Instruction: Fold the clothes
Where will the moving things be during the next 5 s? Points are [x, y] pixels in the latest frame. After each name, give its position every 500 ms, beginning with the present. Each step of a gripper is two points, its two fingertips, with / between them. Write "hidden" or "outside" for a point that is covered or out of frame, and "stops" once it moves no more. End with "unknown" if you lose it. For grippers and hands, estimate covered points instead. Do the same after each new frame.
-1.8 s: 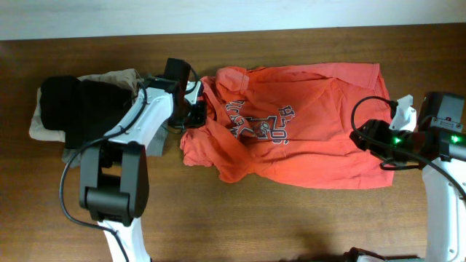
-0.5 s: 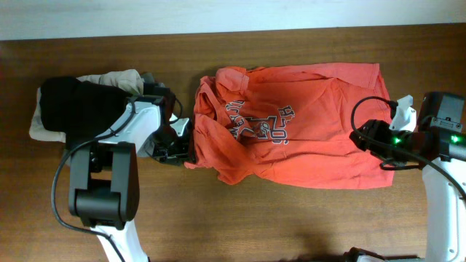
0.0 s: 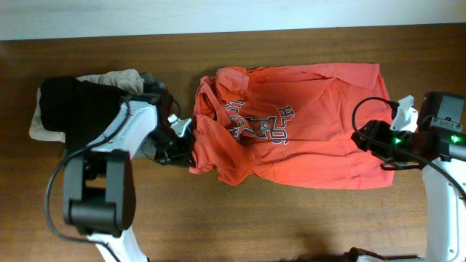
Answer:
orange-red T-shirt: [296, 125] [293, 119] [293, 119] [293, 119] [295, 121] [298, 125] [302, 129] [303, 131] [304, 131] [304, 131] [301, 127]
robot's left gripper: [194, 165]/[194, 165] [177, 129]/[177, 129] [175, 125]/[175, 125] [175, 123]/[175, 123] [175, 123]/[175, 123] [175, 123]/[175, 123] [175, 122]/[175, 122] [175, 122]/[175, 122] [175, 122]/[175, 122] [175, 122]/[175, 122] [173, 111]/[173, 111]
robot's right gripper: [352, 135]/[369, 145] [354, 146]/[371, 158] [349, 152]/[368, 169] [375, 177]/[388, 200] [372, 173]/[378, 187] [374, 179]/[374, 180] [411, 153]/[415, 157] [391, 162]/[400, 172] [384, 192]/[392, 213] [384, 201]/[384, 203] [423, 160]/[423, 160]

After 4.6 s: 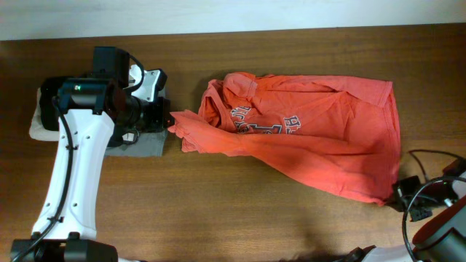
orange-red T-shirt: [304, 130] [300, 126] [296, 121] [293, 116] stops
robot's left gripper: [175, 122]/[175, 122] [171, 109]/[171, 109] [169, 101]/[169, 101] [169, 124]/[191, 119] [203, 123]/[220, 118] [199, 134]/[219, 122] [206, 130]/[212, 126] [202, 118]/[206, 115] [181, 100]/[197, 94] [201, 130]/[215, 122] [209, 126]/[212, 125]
robot's right gripper: [385, 202]/[386, 202] [430, 148]/[430, 149] [410, 130]/[410, 130] stops

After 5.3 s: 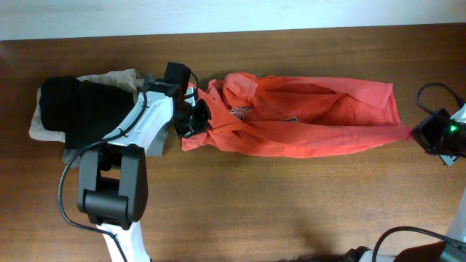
orange-red T-shirt: [293, 116] [293, 116] [293, 116] [293, 116] [293, 116] [293, 116] [293, 116] [292, 116] [289, 113] [284, 109] [277, 130]
robot's left gripper: [210, 128]/[210, 127] [208, 120]/[210, 119] [202, 124]/[211, 120] [197, 126]/[211, 120] [207, 128]/[217, 124] [204, 133]/[217, 127] [207, 127]/[213, 124] [207, 125]/[207, 125] [192, 84]/[192, 84] [174, 74]/[174, 74] [137, 68]/[137, 68]
robot's right gripper: [412, 132]/[412, 132] [412, 132]/[412, 132] [412, 132]/[412, 132] [412, 132]/[412, 132] [412, 132]/[412, 132] [412, 132]/[412, 132] [412, 132]/[412, 132] [412, 132]/[412, 133] [416, 128]/[416, 128] [441, 116]/[441, 117] outside

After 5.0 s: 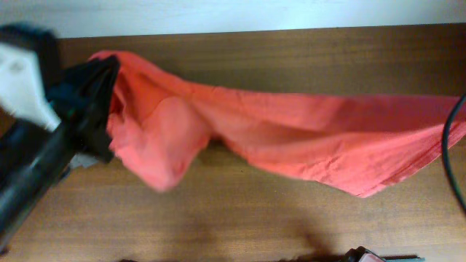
orange-red T-shirt: [277, 130] [284, 144] [299, 133] [300, 116] [300, 116] [300, 116] [300, 116] [300, 116] [298, 116] stops
robot's left gripper: [137, 68]/[137, 68] [148, 69]/[148, 69] [201, 8]/[201, 8] [197, 11]/[230, 15] [182, 31]/[218, 37] [174, 50]/[203, 56] [160, 88]/[195, 91] [195, 162]/[223, 154] [215, 173]/[216, 173] [192, 128]/[192, 128] [176, 138]/[195, 131]
robot's right gripper: outside outside outside [399, 45]/[415, 57] [398, 69]/[416, 84] [418, 64]/[442, 78] [439, 72]/outside [403, 86]/[438, 110] stops

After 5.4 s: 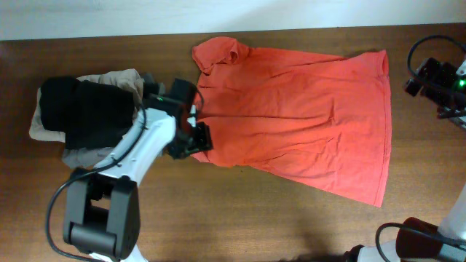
robot's left gripper: [190, 154]/[210, 148] [210, 156]/[210, 156] [197, 103]/[197, 103] [180, 134]/[198, 127] [189, 130]/[208, 129] [191, 134]/[194, 134] [189, 131]/[189, 131] [183, 144]/[183, 144] [191, 143]/[191, 143] stops
robot's right gripper: [403, 85]/[439, 108] [403, 85]/[439, 108] [403, 84]/[439, 108] [403, 84]/[439, 108] [403, 84]/[439, 108] [403, 84]/[439, 108] [403, 84]/[439, 108] [403, 84]/[439, 108] [370, 122]/[399, 144] [365, 170]/[386, 192] [363, 188]/[378, 206]

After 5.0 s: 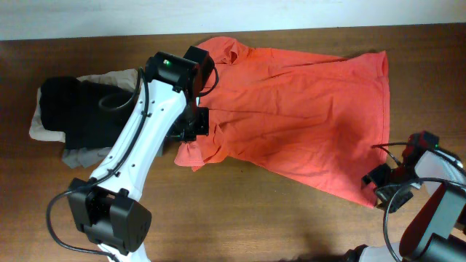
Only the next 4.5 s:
orange-red T-shirt: [294, 116] [298, 120] [302, 126] [304, 129] [305, 130] [305, 129] [303, 125] [290, 115] [271, 108] [271, 108]
robot's left gripper: [191, 142]/[191, 142] [191, 142]/[191, 142] [183, 149]/[204, 148] [197, 102]/[221, 106] [217, 87]/[237, 95] [225, 100]/[239, 107] [225, 89]/[238, 95] [204, 72]/[217, 75] [178, 70]/[205, 72] [176, 44]/[208, 47]
robot's right gripper: [363, 188]/[378, 206] [377, 197]/[377, 197] [401, 205]/[401, 206] [407, 201]/[408, 204] [441, 159]/[445, 171] [362, 98]/[366, 101] [334, 104]/[335, 105] [332, 97]/[334, 98] [327, 101]/[339, 107] [344, 110]/[346, 111]

